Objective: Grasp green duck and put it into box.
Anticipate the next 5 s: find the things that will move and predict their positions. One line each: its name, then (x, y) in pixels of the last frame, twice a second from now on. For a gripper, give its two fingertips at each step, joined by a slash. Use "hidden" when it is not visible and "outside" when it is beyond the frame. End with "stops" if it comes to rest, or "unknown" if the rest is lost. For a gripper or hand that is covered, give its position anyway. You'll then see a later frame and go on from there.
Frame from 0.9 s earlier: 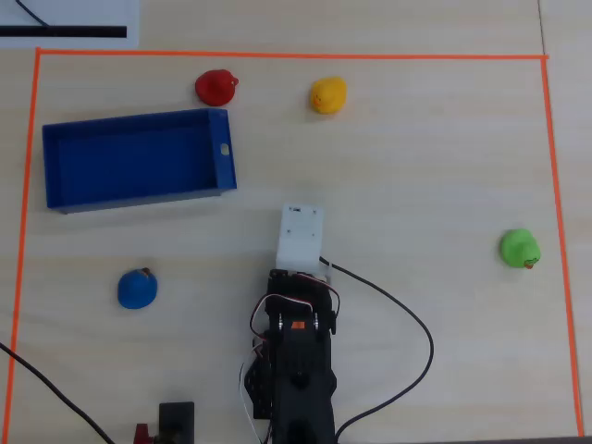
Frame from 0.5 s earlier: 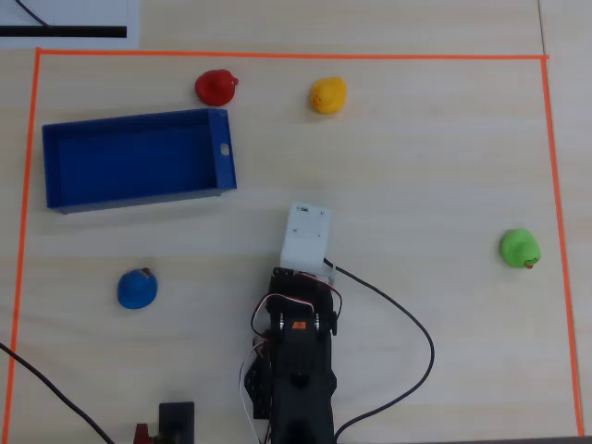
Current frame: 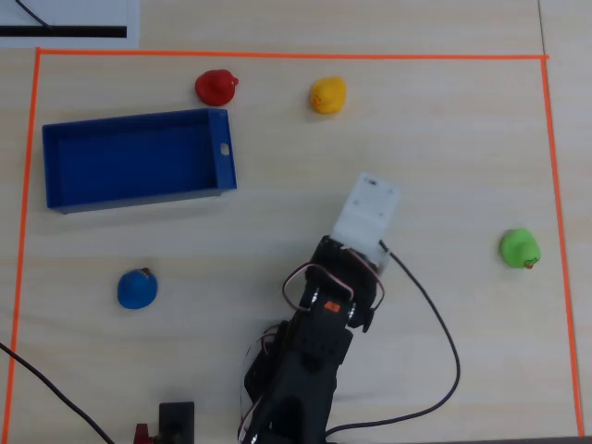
green duck: (520, 249) (520, 249) (520, 249) (520, 249) (520, 249) (521, 250) (521, 259) (409, 234) (270, 200) (130, 166) (107, 166)
gripper: (349, 244)/(349, 244) (503, 240)/(487, 218) (548, 267)/(525, 222) (545, 256)/(523, 214) (544, 261)/(522, 221) (537, 274)/(511, 236) (533, 268)/(527, 259) (520, 233)/(517, 225) (281, 164)/(275, 159) (123, 178)/(115, 176) (132, 163)/(85, 144)

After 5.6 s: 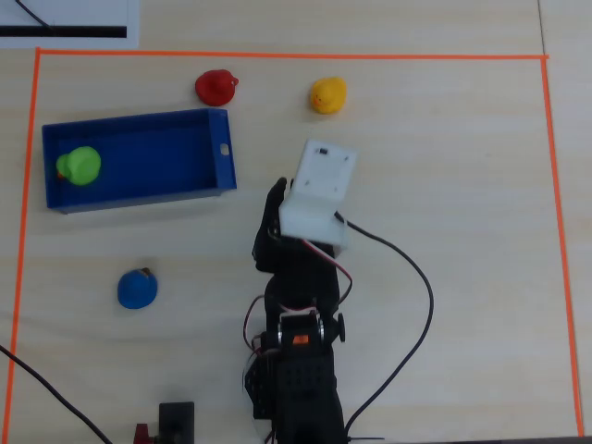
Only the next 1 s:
gripper: (291, 176)/(291, 176) (289, 250)/(289, 250) (292, 273)/(282, 270)

